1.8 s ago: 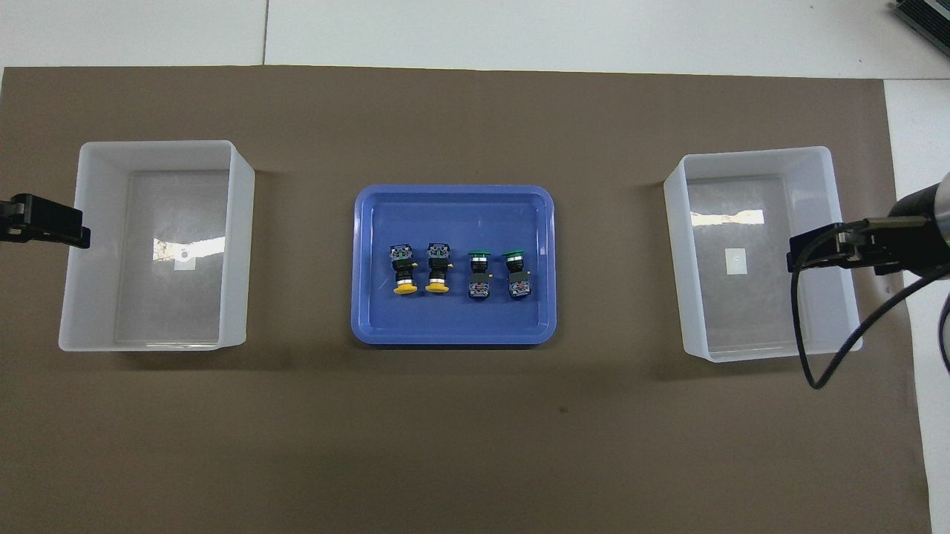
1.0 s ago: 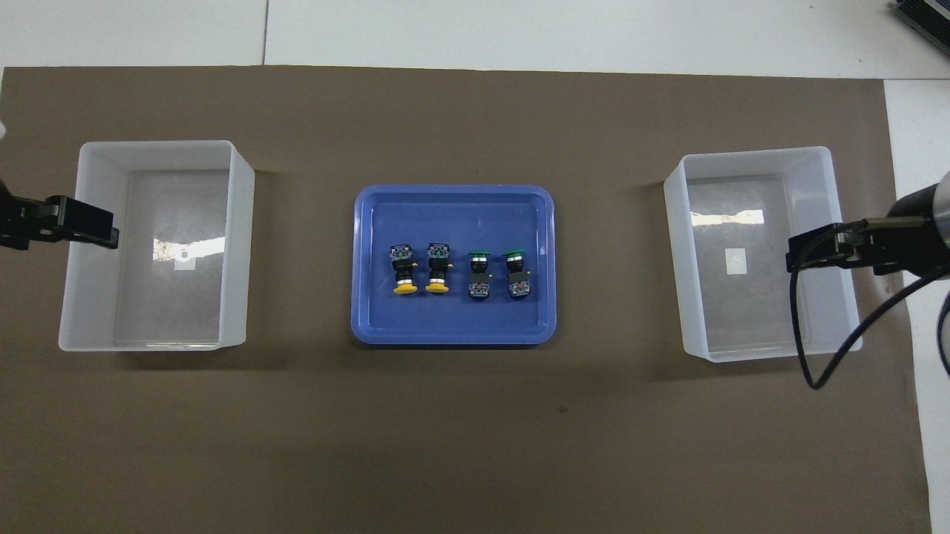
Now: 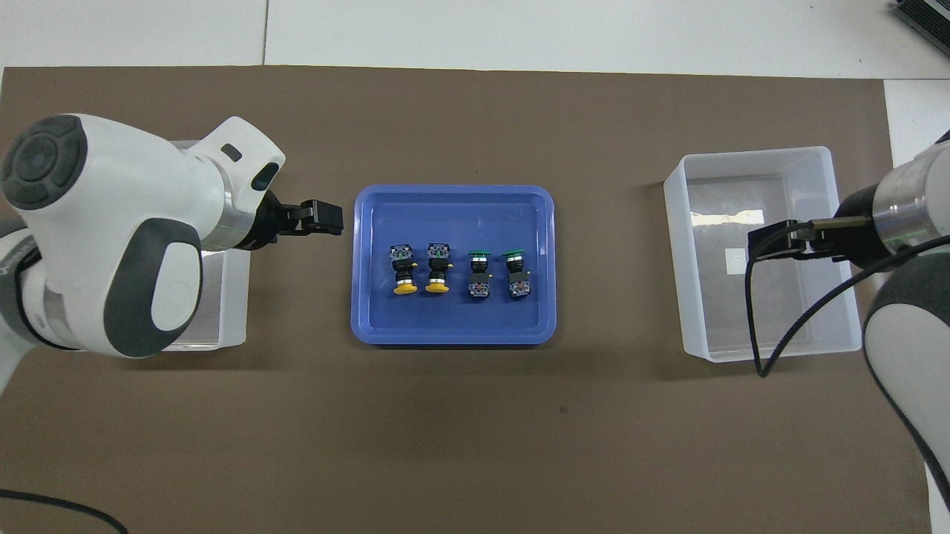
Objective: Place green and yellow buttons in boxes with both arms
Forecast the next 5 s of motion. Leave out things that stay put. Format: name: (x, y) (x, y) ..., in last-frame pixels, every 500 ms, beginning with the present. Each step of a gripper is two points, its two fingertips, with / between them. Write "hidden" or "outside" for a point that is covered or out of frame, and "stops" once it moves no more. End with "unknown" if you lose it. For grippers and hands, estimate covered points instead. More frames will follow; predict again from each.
yellow push button: (402, 268) (402, 268) (402, 268) (402, 268) (400, 269) (397, 267) (381, 250) (298, 215) (194, 202) (167, 222) (186, 235)
green push button: (517, 274) (517, 274) (517, 274) (517, 274) (517, 274) (517, 274) (517, 273) (543, 256) (633, 236) (726, 242) (753, 251)
robot's left gripper: (333, 224)/(274, 232) (374, 242)/(321, 252) (420, 259)/(370, 269) (421, 253)/(374, 264) (412, 258)/(387, 264) (412, 258)/(390, 264) (403, 237)/(381, 243) (318, 202)/(291, 209) (205, 186)/(178, 192) (184, 212)/(158, 217) (204, 226)/(179, 230)
robot's right gripper: (833, 252)/(756, 252) (753, 245)/(681, 244) (645, 246)/(580, 246) (578, 264)/(520, 265) (557, 278)/(503, 281) (548, 284)/(505, 288) (532, 289)/(504, 293) (538, 273)/(516, 274) (640, 253)/(614, 250) (744, 266)/(718, 266) (769, 271)/(747, 272)

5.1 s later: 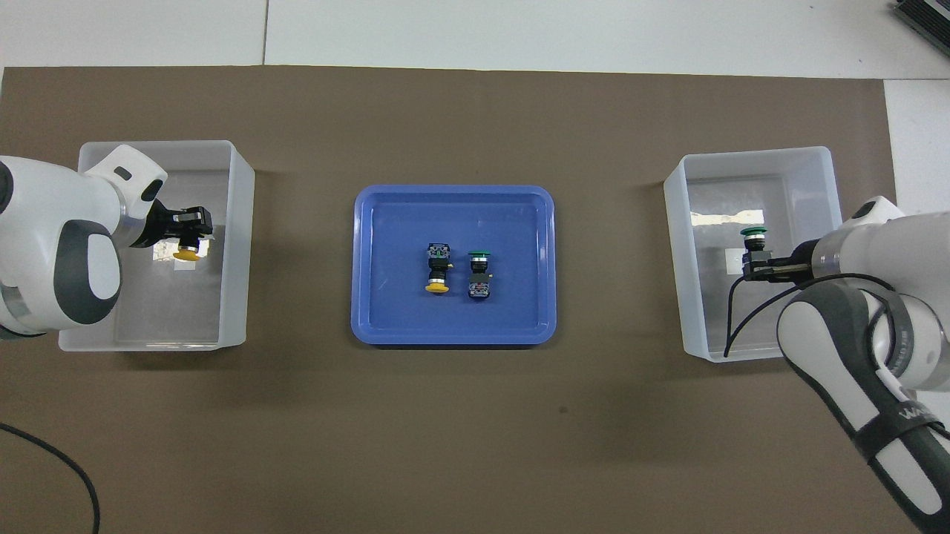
yellow push button: (438, 268) (438, 268) (438, 268) (438, 268) (438, 268) (438, 268) (438, 268) (438, 268) (439, 268) (436, 266) (391, 236)
green push button: (756, 252) (758, 232) (763, 229) (764, 228) hidden hidden hidden (764, 228) stops
robot's left gripper: (205, 225)/(181, 230) (214, 226)/(191, 231) (219, 222)/(178, 229) (164, 199)/(112, 204) (219, 193)/(164, 199) (349, 201)/(301, 212) (399, 236)/(358, 245) (449, 251)/(412, 260) (452, 255)/(422, 262) (450, 257)/(427, 262) (414, 227)/(390, 235)
robot's right gripper: (771, 272)/(749, 272) (771, 250)/(750, 250) (776, 246)/(755, 246) (803, 231)/(752, 231) (782, 212)/(724, 212) (687, 209)/(628, 206) (609, 236)/(551, 234) (574, 249)/(527, 248) (556, 254)/(512, 252) (545, 256)/(501, 254) (538, 259)/(495, 256)

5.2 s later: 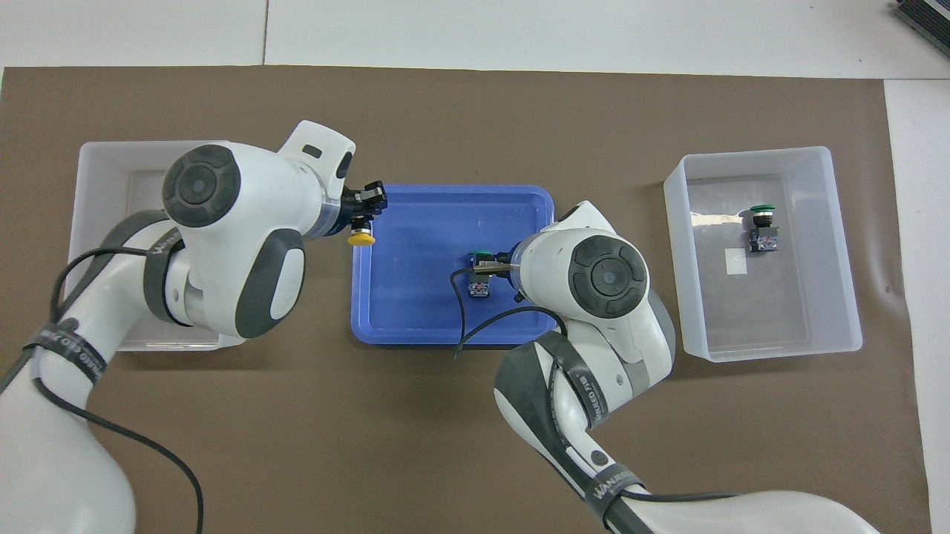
yellow push button: (362, 217) (230, 186) (143, 203) (152, 236) (159, 240) stops
green push button: (479, 274) (479, 274) (479, 274) (518, 249) (627, 234) (707, 240) (741, 242) (742, 234) (731, 228) stops
robot's left gripper: (373, 204)/(349, 214) (249, 176)/(222, 184) (157, 192)/(130, 196) (167, 227)/(142, 231) (174, 232)/(147, 236) (169, 219)/(120, 226) (108, 203)/(45, 204) (100, 203)/(30, 200) (120, 207)/(43, 202) (122, 211)/(45, 206) (124, 231)/(43, 226)
robot's right gripper: (532, 264)/(490, 262) (504, 285)/(464, 286) (488, 296)/(467, 297) (526, 275)/(504, 273) (629, 262)/(605, 259) (742, 270)/(719, 272) (757, 266)/(735, 269) (751, 251)/(731, 254) (747, 246)/(721, 251) (785, 225)/(732, 233) (837, 217)/(774, 216)

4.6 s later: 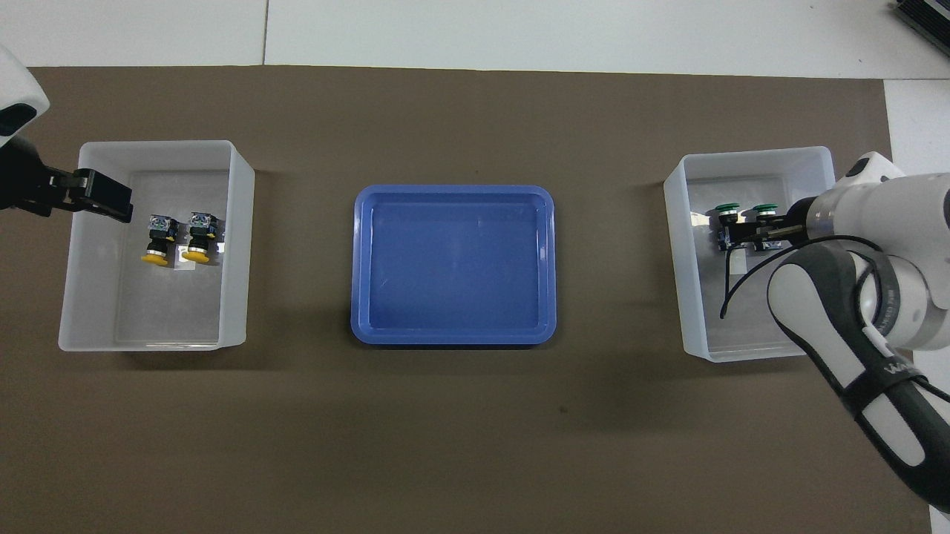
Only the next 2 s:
robot's left gripper: (122, 212)/(46, 207) (124, 236)/(44, 231) (113, 246)/(31, 242) (105, 232)/(20, 228) (117, 230)/(36, 228)
robot's right gripper: (790, 224)/(736, 230) (844, 217)/(780, 215) (911, 238)/(834, 236) (914, 257)/(835, 253) (892, 263)/(813, 262)

